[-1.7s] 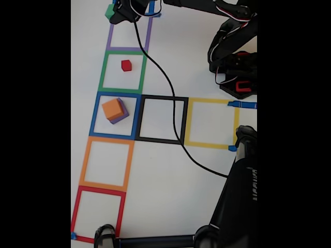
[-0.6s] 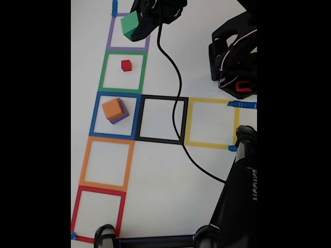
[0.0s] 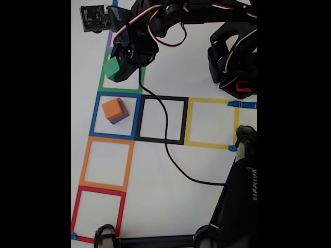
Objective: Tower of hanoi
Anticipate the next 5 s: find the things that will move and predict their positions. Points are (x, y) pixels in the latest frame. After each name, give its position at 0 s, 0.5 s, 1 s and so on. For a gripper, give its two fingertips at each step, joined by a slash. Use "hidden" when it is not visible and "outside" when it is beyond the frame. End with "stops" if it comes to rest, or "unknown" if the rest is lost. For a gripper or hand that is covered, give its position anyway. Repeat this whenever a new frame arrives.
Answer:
green cube: (112, 68) (109, 82) (107, 96) (106, 101) (107, 103) (107, 106) stops
black robot gripper: (111, 61)/(115, 80) (107, 75)/(111, 93) (104, 89)/(107, 105) (103, 93)/(107, 112) (102, 95)/(107, 117) (101, 98)/(108, 121) (104, 74)/(109, 92) (108, 43)/(109, 54) (120, 11)/(121, 17) (128, 10)/(126, 24) (128, 23)/(123, 44)

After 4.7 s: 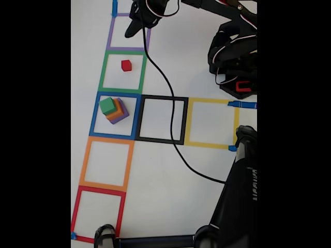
black robot gripper: (130, 17)/(126, 36) (126, 27)/(121, 49) (121, 38)/(116, 62) (121, 47)/(116, 71) (121, 53)/(118, 77) (122, 57)/(119, 80) (124, 56)/(121, 80) (124, 57)/(121, 77) (125, 58)/(122, 74) (126, 60)/(124, 72) (121, 60)/(120, 71)

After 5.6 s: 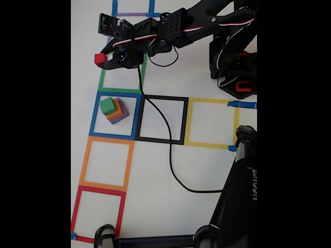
small red cube: (101, 59) (93, 48) (96, 63) (100, 78) (104, 93) (99, 101) (102, 101) stops
black robot gripper: (101, 54)/(99, 66) (92, 41)/(92, 55) (96, 56)/(96, 70) (99, 71)/(101, 85) (102, 87)/(105, 100) (98, 95)/(101, 107) (101, 96)/(103, 108) (102, 96)/(104, 108) (94, 86)/(96, 96) (85, 76)/(87, 84) (95, 48)/(95, 53)

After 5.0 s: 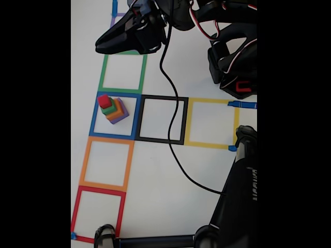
black robot gripper: (96, 45)/(96, 50) (133, 36)/(133, 40) (140, 54)/(140, 57) (148, 72)/(148, 75) (158, 80)/(159, 83) (161, 81)/(161, 83) (161, 80)/(161, 82) (160, 80)/(161, 83) (158, 81)/(158, 84) stops

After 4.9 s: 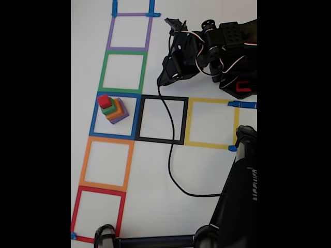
black robot gripper: (158, 83)/(158, 85) (158, 84)/(159, 86) (157, 82)/(158, 84) (157, 81)/(158, 84) (157, 79)/(158, 82) (157, 72)/(158, 75) (157, 68)/(157, 71) stops

